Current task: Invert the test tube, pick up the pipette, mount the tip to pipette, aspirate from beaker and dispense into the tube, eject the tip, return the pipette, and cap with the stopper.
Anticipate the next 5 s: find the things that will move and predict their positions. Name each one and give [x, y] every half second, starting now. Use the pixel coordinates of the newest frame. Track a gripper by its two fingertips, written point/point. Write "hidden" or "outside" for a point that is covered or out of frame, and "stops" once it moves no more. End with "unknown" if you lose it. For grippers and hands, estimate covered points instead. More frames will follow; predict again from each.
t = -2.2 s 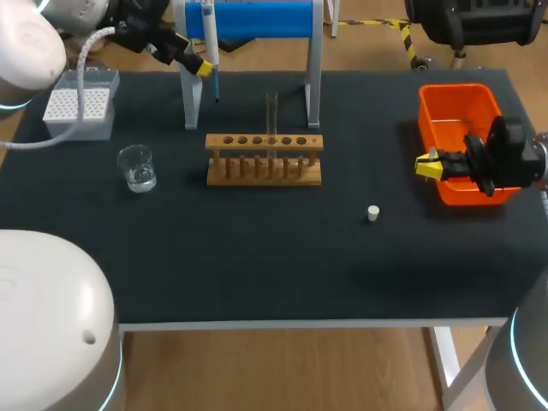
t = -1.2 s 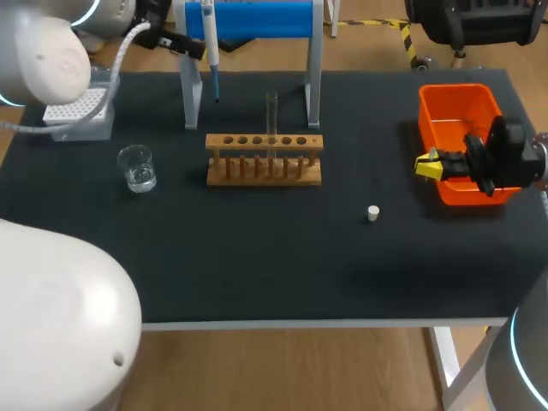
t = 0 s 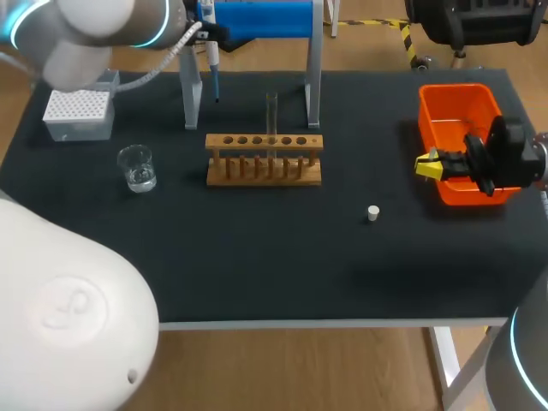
robot's left gripper: [181, 32]/[221, 34] [191, 31]/[232, 33] [193, 33]/[234, 31] [194, 33]/[234, 29] [194, 29]/[235, 27] [192, 22]/[231, 21] [191, 21]/[230, 19] [191, 21]/[230, 19] [196, 21]/[225, 20] [203, 23]/[218, 23] [205, 23]/[216, 22]

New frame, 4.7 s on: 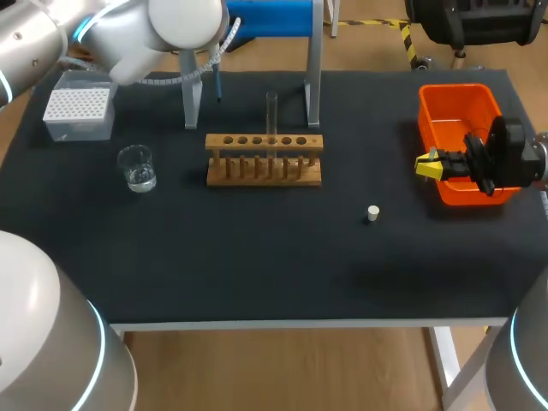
white and blue pipette: [212, 39] [211, 34] [209, 20] [207, 13] [201, 13] [199, 17] [199, 21] [198, 25] [195, 27] [195, 27] [196, 37]
robot's left gripper: [205, 23]/[216, 23] [204, 16]/[215, 16] outside outside outside outside outside outside/[209, 5] [199, 0]/[204, 7] [199, 0]/[204, 6] [190, 3]/[194, 9]

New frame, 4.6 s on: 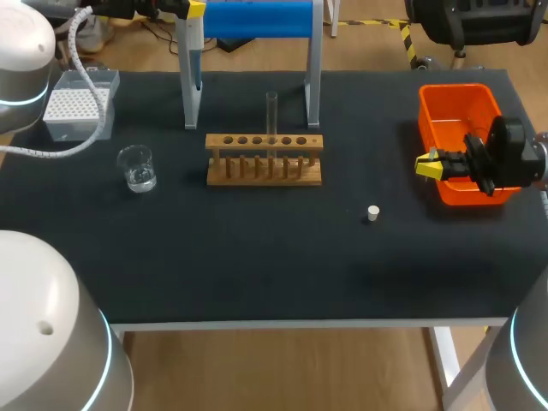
white and blue pipette: [194, 27] [196, 39] [198, 51] [212, 63] [223, 69] [227, 72] [227, 72] [227, 72] [229, 74] [234, 81] [236, 86]
robot's left gripper: [199, 0]/[204, 6] [190, 6]/[193, 13] [204, 26]/[206, 34] [220, 40]/[222, 48] [233, 50]/[235, 59] [236, 52]/[238, 61] [235, 52]/[237, 61] [235, 52]/[237, 61] [238, 55]/[240, 64] [245, 63]/[247, 72] [245, 67]/[246, 77]

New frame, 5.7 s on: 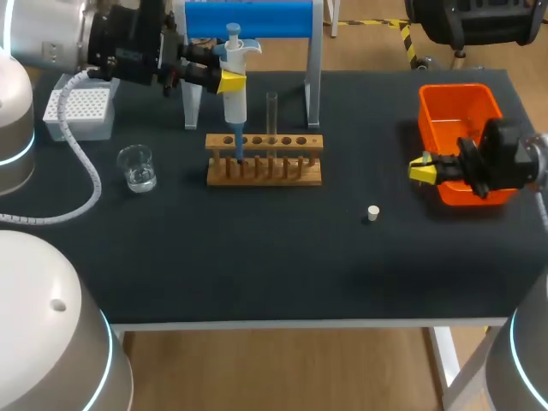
translucent pipette tip: [424, 164] [384, 173] [358, 176] [356, 177] [315, 179] [274, 180] [247, 180] [242, 177] stops
robot's right gripper: [407, 172]/[407, 170] [368, 179]/[367, 177] [342, 183]/[342, 181] [340, 184]/[340, 182] [294, 188]/[293, 186] [247, 186]/[247, 184] [229, 186]/[229, 184] [226, 182]/[226, 180] stops

